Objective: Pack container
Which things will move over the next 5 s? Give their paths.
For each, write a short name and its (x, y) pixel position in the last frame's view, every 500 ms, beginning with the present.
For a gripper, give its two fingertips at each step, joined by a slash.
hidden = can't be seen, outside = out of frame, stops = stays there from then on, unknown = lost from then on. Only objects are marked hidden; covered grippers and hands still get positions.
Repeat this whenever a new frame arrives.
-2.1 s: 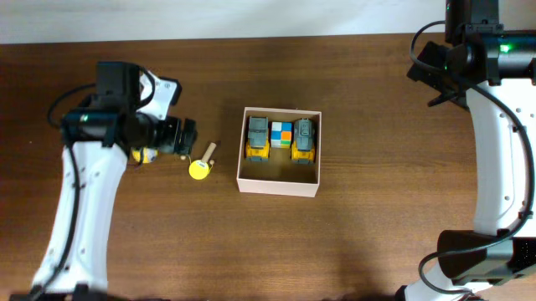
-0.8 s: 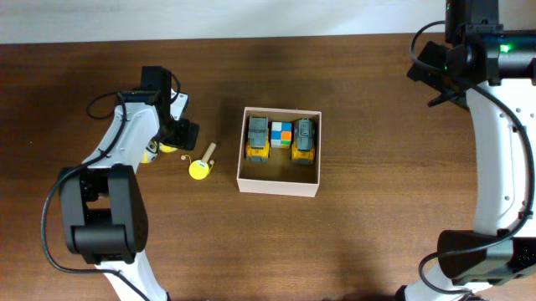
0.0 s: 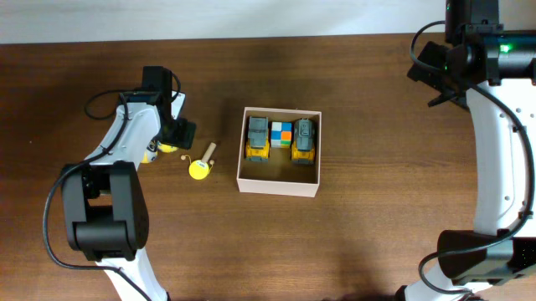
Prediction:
yellow ball with blue letters: (168, 142) (168, 142) (169, 143) (170, 145) (168, 131) (167, 117) (222, 129) (234, 141) (246, 152) (264, 167) (288, 171)
robot's left gripper: (149, 133)/(185, 142) (150, 132)/(187, 140) (158, 133)/(188, 140) (167, 139)/(178, 142) (166, 142)/(178, 145) (165, 110)/(177, 112) (222, 121)/(233, 127) (256, 139)/(265, 149) (248, 144)/(264, 162) (245, 141)/(267, 164) (213, 129)/(243, 149)

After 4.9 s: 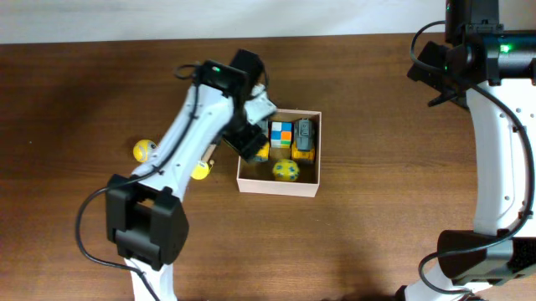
yellow ball with blue letters: (286, 171) (298, 174) (292, 175) stops
yellow and grey ball: (146, 151) (146, 151) (146, 151) (146, 151) (146, 151) (148, 151) (148, 151) (148, 143) (148, 130) (208, 123) (250, 141)
robot's left gripper: (228, 134)/(253, 156) (147, 127)/(187, 129) (126, 145)/(165, 142) (125, 138)/(163, 134) (136, 161)/(172, 158) (140, 158)/(166, 155) (145, 156)/(161, 155) (144, 159)/(161, 157) (147, 136)/(164, 134) (209, 123)/(224, 129) (250, 140)/(263, 150)

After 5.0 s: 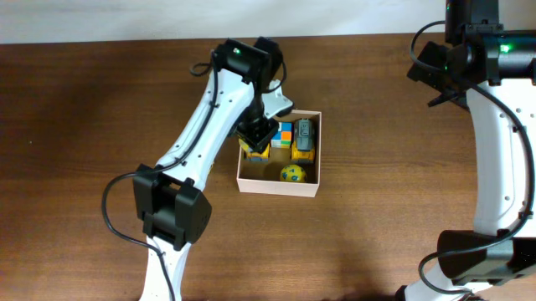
yellow and grey ball: (250, 141) (248, 162) (258, 170) (268, 172) (256, 172) stops
yellow rattle drum with wooden handle: (201, 164) hidden hidden hidden (201, 164) (201, 164) (201, 164) (201, 164) (201, 164) (201, 162) (199, 152)
robot's left gripper: (250, 140)/(263, 150) (245, 164)/(258, 174) (248, 164)/(267, 180) (252, 151)/(269, 166) (190, 114)/(221, 130) (187, 126)/(214, 140) (190, 144)/(214, 155) (194, 155)/(217, 165) (201, 154)/(218, 160) (207, 157)/(213, 159) (206, 162)/(210, 164)

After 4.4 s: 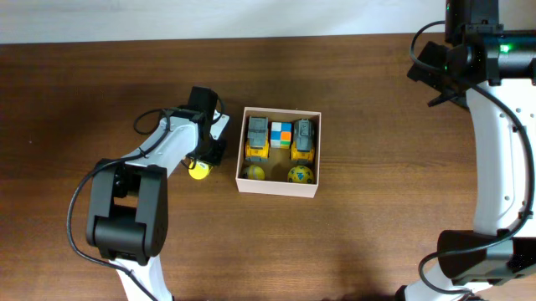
yellow rattle drum with wooden handle: (201, 164) (199, 154) (198, 144) (217, 143) (254, 156) (276, 162) (279, 163) (276, 171) stops
robot's left gripper: (207, 157)/(214, 159) (207, 159)/(212, 160) (204, 142)/(208, 143) (212, 123)/(216, 125) (275, 152)/(277, 156) (292, 162)/(293, 166) (295, 159)/(296, 166) (287, 153)/(290, 172) (262, 129)/(276, 146) (201, 123)/(239, 140) (200, 126)/(238, 142)

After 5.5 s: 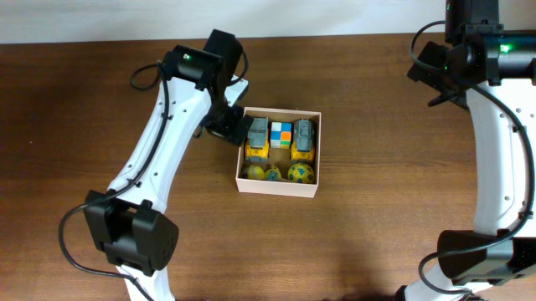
robot's left gripper: (201, 122)/(239, 138) (190, 63)/(235, 79) (132, 79)/(184, 87) (131, 129)/(183, 137) (140, 159)/(191, 170) (154, 179)/(199, 190) (152, 185)/(197, 195) stops
robot's right gripper: (424, 73)/(468, 97) (424, 73)/(468, 97) (424, 73)/(468, 97) (424, 73)/(468, 97) (424, 73)/(468, 97) (424, 73)/(468, 97) (424, 73)/(468, 97) (424, 73)/(468, 97) (424, 73)/(468, 97) (399, 71)/(447, 93) (416, 132)/(470, 151)

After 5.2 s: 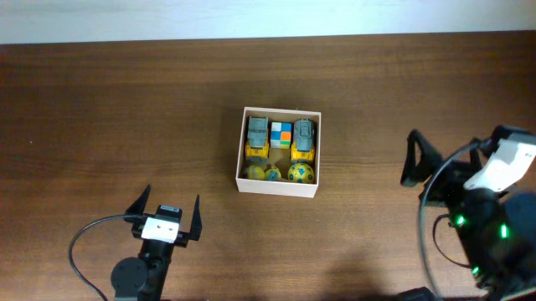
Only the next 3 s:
robot's right gripper: (408, 134)/(463, 137) (376, 182)/(426, 169) (355, 195)/(398, 177) (360, 192)/(403, 180) (361, 191)/(404, 180) (356, 193)/(398, 180) (360, 192)/(403, 180)

